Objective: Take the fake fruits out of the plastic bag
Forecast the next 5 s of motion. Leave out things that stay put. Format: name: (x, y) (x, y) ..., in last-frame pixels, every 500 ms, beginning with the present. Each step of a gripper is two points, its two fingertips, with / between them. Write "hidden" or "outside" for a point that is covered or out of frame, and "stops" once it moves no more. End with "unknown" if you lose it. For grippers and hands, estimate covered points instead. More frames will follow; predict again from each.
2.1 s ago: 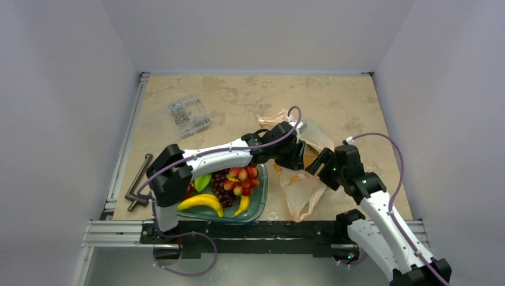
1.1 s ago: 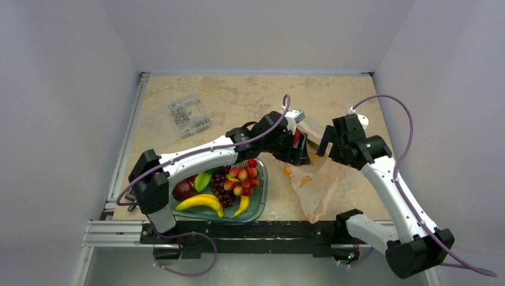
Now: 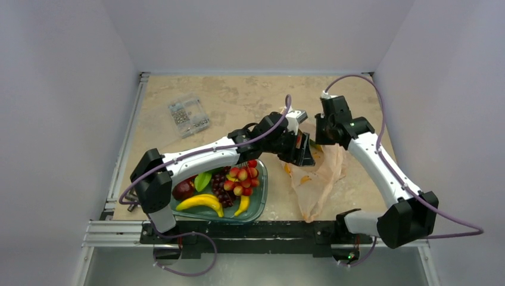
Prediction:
translucent orange plastic bag: (314, 168) (305, 167) (302, 163) (301, 160) (301, 159) (301, 158) (301, 155) (306, 144) stops
red apple: hidden hidden hidden hidden (309, 145) (304, 142) (294, 138) (262, 155) (215, 177) (204, 185) (204, 185)
robot's left gripper: (301, 159)/(314, 163) (299, 153)/(306, 155) (288, 143)/(301, 146) (286, 135)/(305, 140) (302, 134)/(320, 136) (303, 134)/(311, 136) (293, 128)/(303, 131) (257, 145)/(267, 148) (208, 171)/(219, 174) (200, 175)/(211, 177) (198, 176)/(218, 178)
robot's right gripper: (317, 140)/(319, 140) (317, 138)/(317, 138) (316, 139)/(316, 139) (315, 143)/(315, 143) (316, 149)/(316, 149) (318, 153)/(318, 153) (326, 150)/(326, 150) (326, 127)/(326, 127) (317, 130)/(342, 133) (308, 156)/(326, 170) (302, 161)/(314, 179)

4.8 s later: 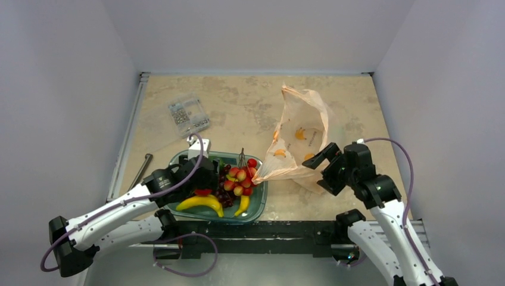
translucent orange plastic bag: (305, 144) (304, 143) (302, 137) (304, 153) (305, 163) (307, 167) (308, 169) (309, 168) (309, 170) (309, 167) (308, 162)
green and orange mango: hidden hidden hidden (316, 160) (316, 160) (318, 160) (319, 161) (318, 163) (315, 163) (316, 150) (286, 149)
robot's left gripper: (197, 175)/(216, 178) (202, 169)/(222, 172) (228, 155)/(246, 160) (269, 159)/(283, 164) (289, 170)/(301, 177) (302, 167)/(314, 175) (313, 161)/(323, 166) (310, 155)/(325, 162) (311, 158)/(324, 163) (307, 157)/(317, 161) (297, 160)/(306, 163)
robot's right gripper: (304, 163)/(317, 181) (301, 162)/(312, 177) (312, 156)/(312, 156) (319, 169)/(336, 173) (311, 185)/(327, 197) (323, 194)/(323, 194) (324, 188)/(324, 188) (324, 187)/(324, 187) (323, 186)/(323, 186) (323, 185)/(323, 185) (321, 182)/(321, 182)

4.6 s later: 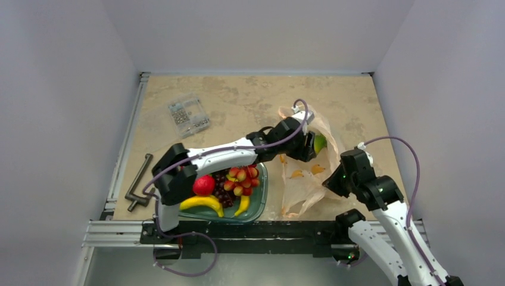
translucent orange plastic bag: (309, 166) (308, 161) (307, 156) (306, 155) (306, 155) (305, 154) (307, 155) (309, 156) (311, 156) (311, 156) (305, 154)
green and orange mango: (316, 145) (276, 151) (236, 158) (214, 164) (212, 164) (212, 164) hidden hidden hidden hidden hidden
robot's left gripper: (304, 151)/(314, 155) (290, 169)/(299, 172) (237, 171)/(246, 174) (179, 173)/(193, 173) (178, 174)/(192, 174) (172, 174)/(197, 173) (213, 165)/(235, 171) (287, 171)/(302, 180) (301, 169)/(316, 180) (298, 170)/(312, 181) (300, 165)/(312, 172)
robot's right gripper: (324, 183)/(324, 183) (320, 181)/(320, 181) (317, 177)/(317, 177) (316, 177)/(316, 177) (316, 177)/(316, 177) (314, 176)/(314, 176) (311, 176)/(311, 176) (319, 177)/(333, 183) (313, 151)/(337, 157) (314, 137)/(332, 138) (316, 132)/(317, 132)

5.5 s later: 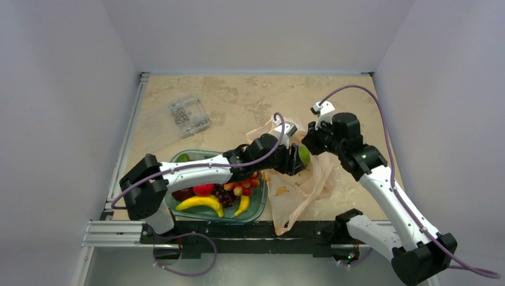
translucent orange plastic bag: (300, 172) (297, 174) (296, 180) (296, 181) (295, 175) (298, 172) (304, 163) (329, 153) (350, 157) (353, 161) (353, 162)
round bumpy green fruit: (301, 155) (290, 169) (285, 173) (285, 175) (289, 169) (283, 155) (232, 155) (220, 174) stops
robot's left gripper: (296, 163)/(304, 166) (290, 160)/(304, 165) (285, 165)/(302, 173) (285, 169)/(298, 175) (290, 156)/(303, 163) (281, 142)/(295, 149) (232, 147)/(247, 154) (215, 164)/(230, 169) (212, 166)/(228, 170) (205, 165)/(226, 170) (199, 157)/(221, 162)
robot's right gripper: (303, 140)/(303, 140) (299, 142)/(299, 142) (299, 146)/(299, 146) (299, 148)/(299, 148) (305, 145)/(305, 145) (308, 144)/(308, 144) (319, 143)/(319, 143) (351, 132)/(351, 132) (357, 124)/(365, 128) (351, 118)/(377, 128) (353, 112)/(381, 120)

